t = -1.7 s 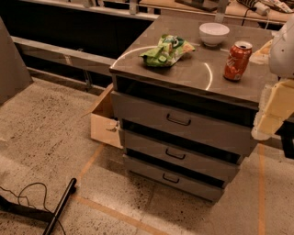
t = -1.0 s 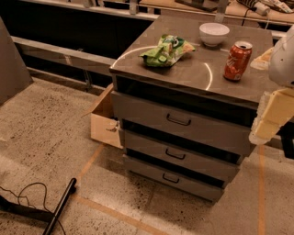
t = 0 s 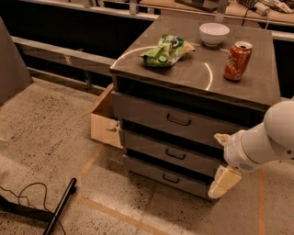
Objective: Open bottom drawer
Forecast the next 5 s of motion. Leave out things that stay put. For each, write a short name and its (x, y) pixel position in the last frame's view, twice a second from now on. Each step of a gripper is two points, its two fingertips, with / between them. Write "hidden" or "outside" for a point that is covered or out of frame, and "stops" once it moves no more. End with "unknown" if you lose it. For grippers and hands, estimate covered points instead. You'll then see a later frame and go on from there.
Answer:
white robot gripper with yellow fingers: (215, 136)/(212, 196) (205, 137)/(199, 190) (202, 143)/(192, 192) (200, 151)/(186, 196) (195, 156)/(181, 198) (191, 162)/(178, 202) (188, 166)/(177, 205) (185, 167)/(175, 204) (185, 168)/(175, 204) (188, 172)/(177, 206) (190, 174)/(178, 208)

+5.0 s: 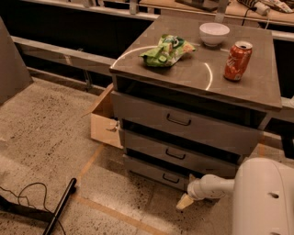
gray drawer with black handle: (173, 175) (173, 175) (173, 175) (173, 175) (173, 175) (173, 176) (172, 177) (172, 178) (170, 181) (168, 185) (167, 186)
white robot gripper with yellow fingers: (190, 174)/(178, 208) (190, 173)/(178, 206) (190, 171)/(178, 204) (188, 171)/(178, 201) (185, 174)/(178, 193) (185, 174)/(178, 198) (184, 175)/(176, 202) (181, 176)/(173, 207) (177, 184)/(171, 208) (172, 191)/(169, 207) (174, 187)/(171, 208)

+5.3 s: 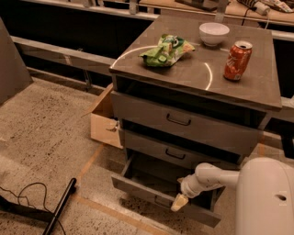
gray drawer with black handle: (167, 186) (167, 186) (167, 186) (167, 186) (167, 186) (167, 186) (167, 186) (166, 188) (166, 189) (165, 190) (163, 194)
white robot gripper with yellow fingers: (178, 180)/(173, 210) (177, 187)/(175, 199) (178, 188)/(177, 192) (177, 188)/(176, 189) (175, 188)/(175, 189) (174, 188)/(174, 190) (174, 190)/(173, 191) (173, 193)/(173, 195) (172, 197)/(172, 199) (171, 201)/(172, 204) (171, 210)/(172, 213)

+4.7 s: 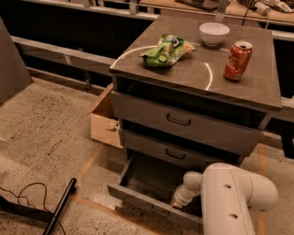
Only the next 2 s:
gray drawer with black handle: (164, 191) (162, 196) (161, 198) stops
white robot gripper with yellow fingers: (171, 203)/(172, 206) (172, 213)/(173, 216) (173, 218)/(174, 221) (179, 217)/(180, 219) (191, 209)/(192, 211)

